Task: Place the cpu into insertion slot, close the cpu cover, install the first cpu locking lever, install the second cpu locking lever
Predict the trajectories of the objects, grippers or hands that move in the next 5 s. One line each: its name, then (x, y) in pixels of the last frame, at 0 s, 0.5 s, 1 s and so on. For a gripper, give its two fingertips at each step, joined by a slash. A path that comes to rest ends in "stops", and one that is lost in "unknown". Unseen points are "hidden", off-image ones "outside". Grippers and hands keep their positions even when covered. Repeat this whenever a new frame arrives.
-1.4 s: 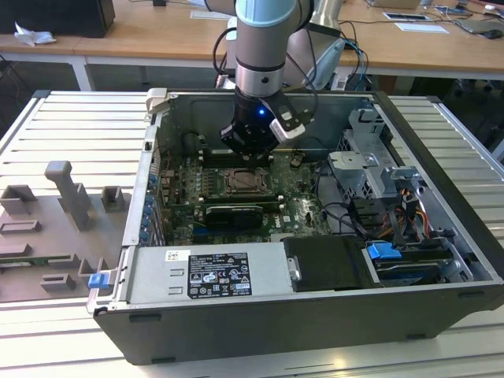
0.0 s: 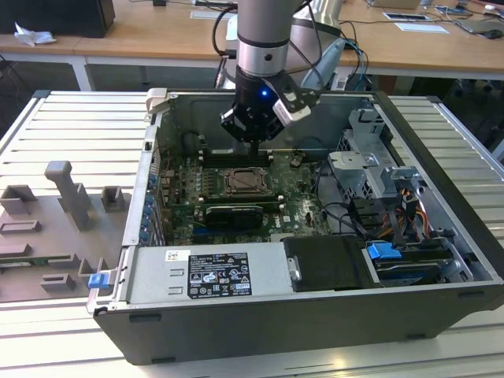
gripper: (253, 156)/(253, 156) (254, 160)/(253, 160) (254, 163)/(254, 163) (255, 166)/(254, 166) (254, 167)/(254, 167) (255, 172)/(255, 172) (255, 180)/(255, 180) (251, 185)/(250, 185) (240, 185)/(240, 185) (234, 188)/(234, 188) (233, 187)/(233, 187)

